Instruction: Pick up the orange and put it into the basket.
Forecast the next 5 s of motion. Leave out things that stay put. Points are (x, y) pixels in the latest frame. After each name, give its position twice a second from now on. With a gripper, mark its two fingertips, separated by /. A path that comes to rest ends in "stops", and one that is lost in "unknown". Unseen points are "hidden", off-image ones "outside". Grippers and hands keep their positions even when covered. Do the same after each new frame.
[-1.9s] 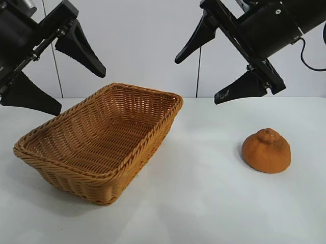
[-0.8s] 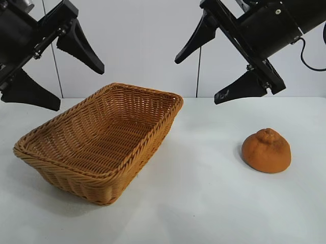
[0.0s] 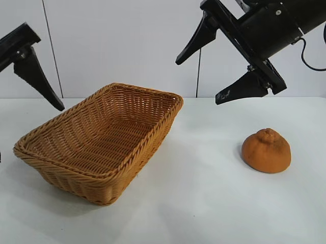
brown wicker basket: (99, 143) (99, 143) (99, 143) (99, 143) (99, 143) (99, 143) (102, 141) (113, 123) (131, 130) (130, 143) (131, 150)
robot's left gripper: (5, 155)/(48, 123) (23, 178)/(58, 145) (30, 206)/(62, 176) (27, 188)/(62, 162) (32, 186)/(66, 160) (36, 195)/(69, 170) (45, 189)/(57, 179) (51, 154)/(55, 151) (59, 133)/(64, 131) (64, 138)/(69, 137) (67, 147)/(77, 145)

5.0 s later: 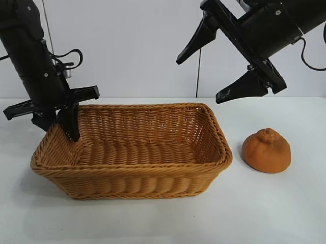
robot's left gripper: (68, 146)/(76, 145) (56, 133)/(85, 127) outside/(14, 103) outside outside outside stops
robot's right gripper: (186, 77)/(210, 100) (186, 77)/(210, 100) (186, 77)/(210, 100) (186, 77)/(210, 100) (186, 77)/(210, 100) (186, 77)/(210, 101) (184, 79)/(209, 103) (187, 84)/(214, 107) (251, 90)/(285, 97) (280, 103)/(313, 113) (263, 145)/(293, 155)

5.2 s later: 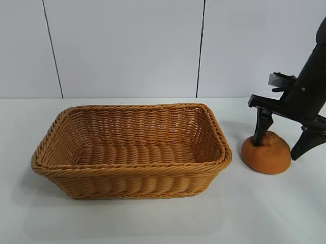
orange with knobby top: (266, 152) (276, 125) (270, 66) (181, 83) (137, 120) (138, 149) stops
robot's right gripper: (264, 156)/(289, 164) (279, 131)/(281, 131) (277, 69)/(279, 69) (178, 72)/(179, 72) (137, 139)/(139, 139) (124, 141)/(151, 143) (158, 89)/(186, 87) (259, 75)/(287, 76) (302, 73)/outside outside outside

